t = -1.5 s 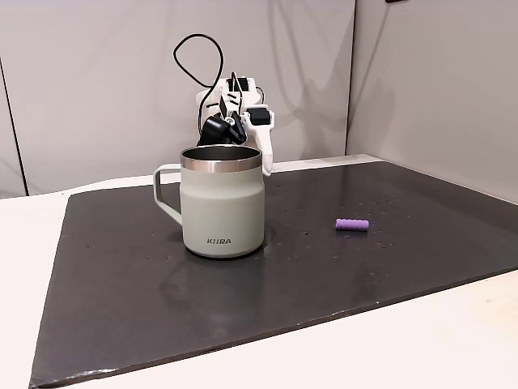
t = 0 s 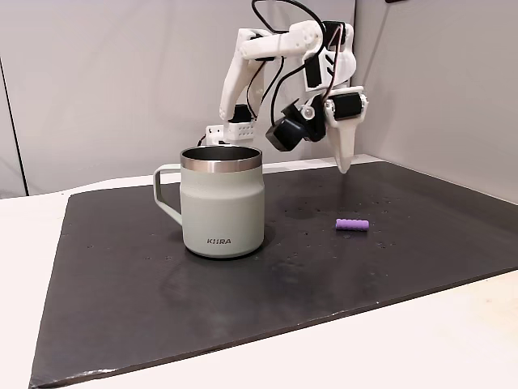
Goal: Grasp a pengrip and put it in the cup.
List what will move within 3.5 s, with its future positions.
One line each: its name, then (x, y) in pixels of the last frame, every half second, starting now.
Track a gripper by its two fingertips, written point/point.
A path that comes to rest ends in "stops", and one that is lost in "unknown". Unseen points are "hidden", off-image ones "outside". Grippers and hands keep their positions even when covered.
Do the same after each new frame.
purple pen grip: (352, 224) (352, 224) (352, 224) (352, 224) (345, 218) (342, 135) (234, 93) (211, 108)
white robot gripper: (344, 173)/(342, 170) (356, 196)/(351, 194) (362, 216)/(350, 208) (359, 233)/(349, 222) (346, 223)/(342, 216) (343, 137)/(339, 132) (234, 95)/(233, 91) (210, 109)/(212, 105)

